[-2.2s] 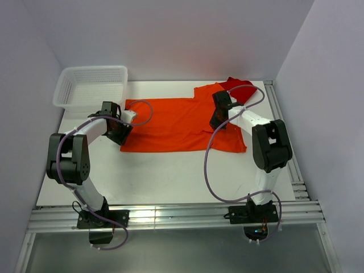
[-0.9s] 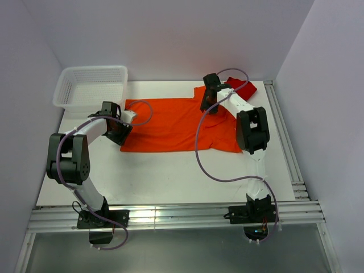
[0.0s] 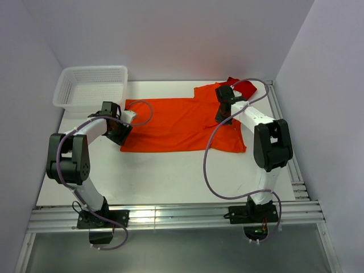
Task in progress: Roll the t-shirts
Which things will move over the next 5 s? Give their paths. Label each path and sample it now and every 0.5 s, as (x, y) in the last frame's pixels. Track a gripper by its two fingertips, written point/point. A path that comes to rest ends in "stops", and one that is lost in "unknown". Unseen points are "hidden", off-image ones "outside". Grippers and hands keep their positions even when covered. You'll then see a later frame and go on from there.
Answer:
robot's left gripper: (118, 140)/(124, 144) (118, 140)/(124, 144) (117, 140)/(124, 144) (114, 137)/(122, 142) (115, 144)/(124, 147) (121, 148)/(127, 149) (124, 149)/(125, 149) (125, 149)/(125, 149) (125, 149)/(125, 149) (123, 150)/(123, 150) (118, 156)/(118, 156)
robot's right gripper: (222, 124)/(222, 124) (220, 122)/(220, 122) (216, 118)/(219, 119) (220, 117)/(228, 120) (228, 145)/(237, 152) (231, 146)/(239, 154) (233, 149)/(241, 157) (237, 149)/(244, 157) (243, 150)/(243, 150) (248, 150)/(248, 150) (249, 147)/(249, 147)

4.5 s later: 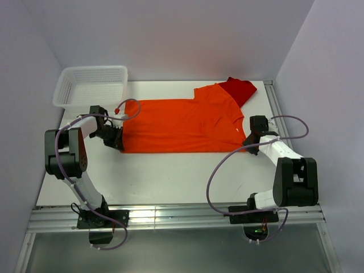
orange t-shirt: (187, 123) (185, 129) (183, 134) (181, 139) (180, 143) stops
robot's left gripper: (123, 150)/(123, 150) (119, 155)/(119, 155) (114, 159)/(114, 159) (111, 165)/(111, 165) (103, 162)/(110, 167) (105, 122)/(113, 126) (114, 115)/(121, 118) (114, 115)/(120, 118) (115, 114)/(121, 117) (118, 115)/(124, 118) (118, 115)/(125, 117)
robot's right gripper: (248, 150)/(248, 150) (249, 147)/(249, 147) (249, 151)/(249, 151) (243, 155)/(246, 157) (241, 153)/(248, 158) (234, 119)/(241, 123) (225, 104)/(230, 107) (223, 100)/(228, 104) stops

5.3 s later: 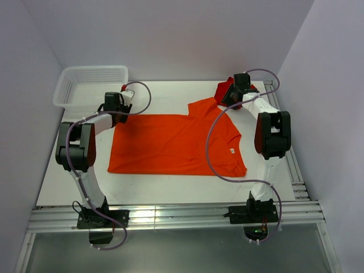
robot's left gripper: (119, 114)/(125, 117) (118, 118)/(124, 119) (117, 119)/(123, 119) (119, 119)/(121, 119) (121, 119)/(121, 119) (121, 119)/(121, 119) (119, 119)/(123, 120) (121, 119)/(121, 119) (120, 115)/(120, 115) (120, 118)/(120, 118) (121, 128)/(121, 128)
robot's right gripper: (222, 103)/(227, 106) (223, 104)/(227, 107) (223, 105)/(227, 107) (224, 104)/(228, 106) (219, 100)/(224, 102) (212, 101)/(217, 104) (213, 104)/(215, 105) (214, 105)/(214, 105) (216, 102)/(216, 102) (220, 113)/(220, 113) (223, 128)/(223, 128)

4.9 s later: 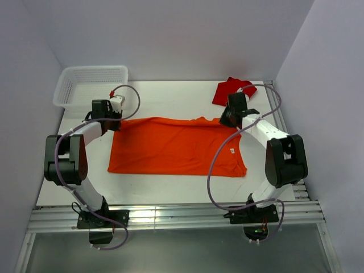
robot's left gripper: (121, 125)/(121, 125) (115, 128)/(119, 129) (115, 120)/(120, 121) (118, 125)/(123, 125) (120, 120)/(120, 120) (119, 115)/(119, 115) (117, 116)/(117, 116) (116, 121)/(116, 121) (115, 135)/(115, 135) (114, 140)/(114, 140) (112, 146)/(118, 148)
robot's right gripper: (222, 123)/(222, 123) (225, 132)/(225, 132) (224, 131)/(224, 131) (224, 131)/(224, 131) (223, 128)/(223, 128) (225, 110)/(225, 110) (228, 120)/(228, 120) (229, 132)/(229, 132) (229, 140)/(229, 140) (230, 146)/(230, 146) (227, 149)/(231, 152)

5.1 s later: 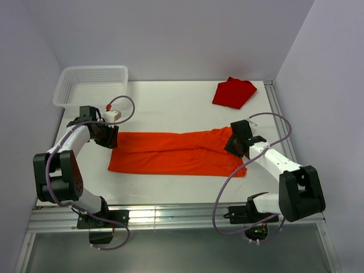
robot's left gripper: (112, 144)/(117, 146) (112, 129)/(118, 131) (119, 132)/(124, 134) (121, 133)/(125, 134) (121, 134)/(125, 135) (121, 135)/(125, 136) (121, 136)/(125, 138) (123, 137)/(127, 138) (123, 137)/(128, 138) (124, 137)/(128, 139) (124, 140)/(128, 141)
robot's right gripper: (227, 149)/(233, 152) (220, 127)/(226, 130) (209, 130)/(216, 132) (206, 134)/(210, 135) (207, 137)/(207, 137) (206, 144)/(207, 144) (202, 132)/(208, 133) (203, 132)/(209, 133) (207, 135)/(207, 135) (209, 139)/(209, 139) (206, 153)/(206, 153)

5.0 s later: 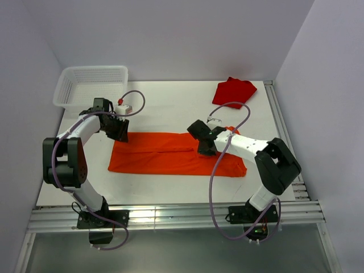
robot's left gripper: (124, 140)/(128, 141) (123, 141)/(127, 142) (123, 142)/(127, 144) (123, 145)/(124, 145) (122, 144)/(122, 144) (122, 144)/(122, 144) (120, 147)/(120, 147) (115, 148)/(115, 148) (115, 143)/(116, 143) (116, 142)/(117, 142) (118, 141)/(118, 142)
robot's right gripper: (206, 152)/(206, 152) (205, 161)/(205, 161) (205, 162)/(205, 162) (203, 164)/(203, 164) (204, 163)/(210, 164) (219, 159)/(225, 162) (223, 156)/(229, 160) (228, 155)/(236, 161) (237, 136)/(246, 143) (236, 141)/(246, 148) (236, 149)/(242, 152)

